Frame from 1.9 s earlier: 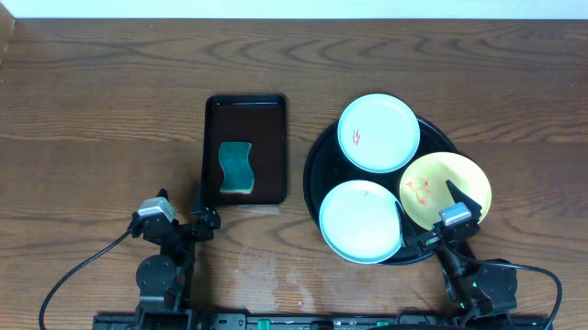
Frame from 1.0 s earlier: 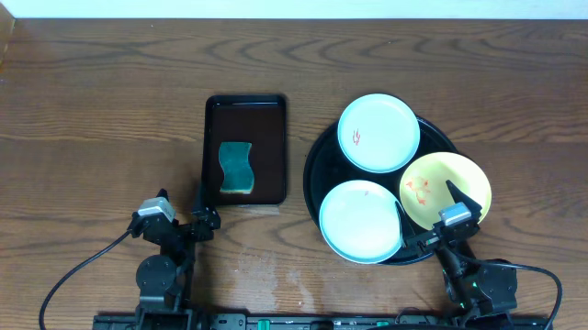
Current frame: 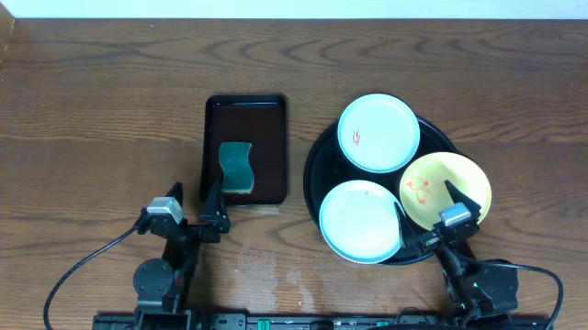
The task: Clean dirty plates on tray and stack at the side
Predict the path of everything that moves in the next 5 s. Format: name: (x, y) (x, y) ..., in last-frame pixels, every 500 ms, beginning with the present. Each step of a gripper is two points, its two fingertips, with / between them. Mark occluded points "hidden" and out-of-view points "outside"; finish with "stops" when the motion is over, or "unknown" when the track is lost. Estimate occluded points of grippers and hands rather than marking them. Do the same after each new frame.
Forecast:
green and yellow sponge: (236, 168) (236, 168) (236, 168) (236, 168) (239, 171) (242, 173) (242, 173) (243, 173) (242, 174) (240, 177) (248, 174)
light blue plate: (362, 221) (362, 221) (362, 221) (362, 221) (362, 221) (362, 221) (362, 221) (362, 221) (362, 221) (358, 217) (355, 207)
robot's left gripper: (179, 184)/(215, 183) (198, 165)/(235, 164) (217, 185)/(253, 178) (226, 180)/(250, 176) (233, 186)/(248, 183) (227, 157)/(254, 151) (235, 159)/(245, 158) (232, 167)/(248, 165) (241, 174)/(244, 174) stops
robot's right gripper: (397, 202)/(445, 183) (407, 201)/(456, 185) (378, 192)/(417, 179) (377, 192)/(412, 181) (377, 191)/(412, 181) (376, 191)/(413, 180) (377, 191)/(412, 181) (396, 210)/(429, 215) (388, 226)/(420, 230) (384, 225)/(402, 229) (394, 208)/(394, 208)

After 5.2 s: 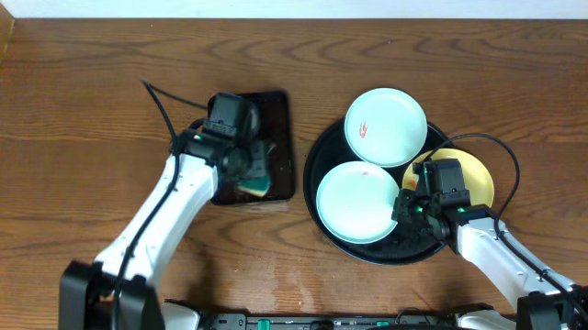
green and yellow sponge: (255, 171) (329, 171) (369, 191) (371, 197) (372, 204) (373, 210) (351, 197) (337, 190) (362, 210) (358, 214) (330, 188)
light blue plate with red smear: (386, 127) (387, 127) (387, 127) (388, 127) (389, 127) (390, 127) (395, 128) (397, 129) (392, 128) (395, 128) (398, 128)
robot's left gripper: (255, 163)/(257, 163) (340, 172)/(342, 172) (369, 190)/(371, 190) (318, 184)/(320, 184) (359, 184)/(361, 184) (371, 212)/(372, 212) (329, 196)/(331, 196) (338, 177)/(340, 176) (364, 203)/(366, 202) (356, 220)/(358, 220) (319, 184)/(321, 184)

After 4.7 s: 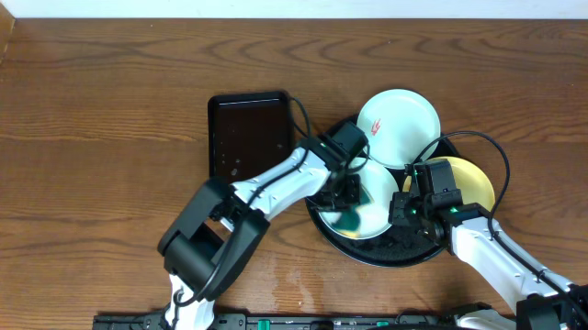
green and yellow sponge: (352, 210) (315, 174) (273, 165) (248, 159) stops
light blue plate: (357, 199) (356, 203) (370, 189) (381, 179) (381, 175) (376, 170) (379, 165) (380, 163) (381, 162) (382, 160) (396, 159)
robot's left gripper: (344, 208)/(346, 208) (309, 165)/(311, 165) (239, 141)/(241, 140) (229, 149)/(261, 143) (220, 139)/(257, 133) stops
robot's right gripper: (398, 205)/(398, 205) (398, 205)/(398, 205) (406, 197)/(406, 197) (431, 163)/(431, 163) (422, 165)/(422, 165) (413, 164)/(413, 164) (410, 163)/(410, 163) (412, 161)/(412, 161) (413, 161)/(413, 161) (414, 160)/(414, 160) (425, 156)/(425, 156)

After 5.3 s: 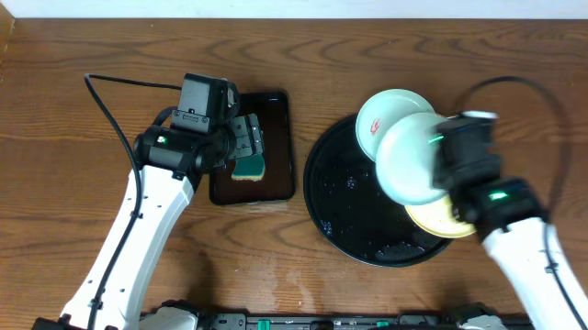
light blue plate: (419, 159) (537, 139) (536, 152) (534, 166) (532, 176) stops
yellow plate: (448, 196) (448, 196) (448, 196) (448, 196) (444, 195) (423, 191) (381, 195) (374, 207) stops
robot's left gripper: (219, 140)/(257, 133) (219, 140)/(257, 133) (219, 140)/(257, 133) (219, 140)/(257, 133) (219, 140)/(257, 133) (219, 140)/(257, 133) (219, 140)/(257, 133) (222, 148)/(259, 142) (231, 164)/(267, 158) (234, 163)/(260, 159) (246, 173)/(256, 171)
robot's right gripper: (468, 159)/(468, 159) (580, 176)/(580, 176) (564, 194)/(573, 211) (507, 161)/(528, 178) (488, 205)/(504, 215) (484, 216)/(484, 216) (422, 203)/(422, 203) (414, 189)/(424, 191) (412, 201)/(415, 201) (411, 198)/(411, 198) (411, 197)/(411, 197)

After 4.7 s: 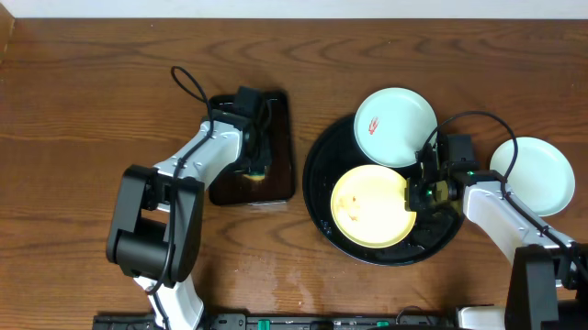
green and yellow sponge: (254, 159) (251, 167) (250, 166) (249, 169) (250, 169) (250, 170) (249, 171) (249, 168) (285, 165) (321, 172) (340, 183)
robot's left gripper: (252, 164)/(254, 164) (236, 164)/(262, 161) (243, 148)/(246, 148) (233, 155)/(259, 151) (248, 168)/(254, 168) (243, 169)/(253, 168) (245, 173)/(257, 172) (246, 172)/(249, 172) (260, 159)/(263, 159) (362, 187)/(364, 187) (358, 203)/(360, 203)

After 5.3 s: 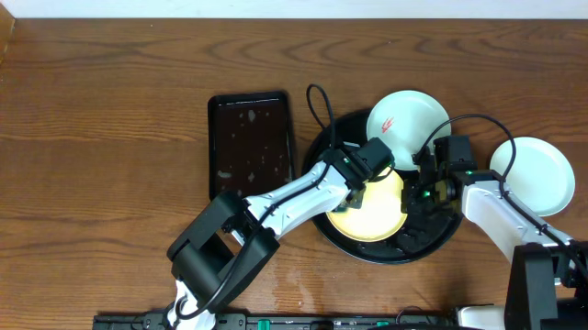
green and yellow sponge: (352, 190) (360, 193) (381, 207) (340, 182) (357, 181) (382, 201) (345, 189) (306, 165) (262, 162) (247, 167) (247, 167)
light blue plate with red smear: (409, 130) (412, 131) (412, 131) (414, 131) (422, 132) (423, 130) (422, 130) (421, 130) (418, 129) stops
yellow plate: (366, 202) (364, 200) (365, 200) (364, 198) (365, 194) (370, 195) (369, 194) (367, 193) (369, 194) (385, 185) (405, 172)
robot's left gripper: (329, 189)/(332, 190) (368, 188)/(370, 189) (373, 212)/(375, 212) (322, 180)/(325, 180) (354, 175)/(356, 175) (392, 207)/(394, 208) (329, 188)/(331, 188) (310, 160)/(313, 160) (240, 155)/(244, 154) (228, 151)/(259, 143) (218, 147)/(256, 137)
robot's right gripper: (406, 202)/(406, 202) (405, 203)/(405, 203) (405, 202)/(405, 202) (403, 203)/(403, 203) (407, 201)/(407, 201) (410, 200)/(410, 200) (409, 200)/(409, 200) (408, 200)/(408, 200) (409, 197)/(409, 197) (433, 184)/(433, 184) (448, 173)/(448, 173)

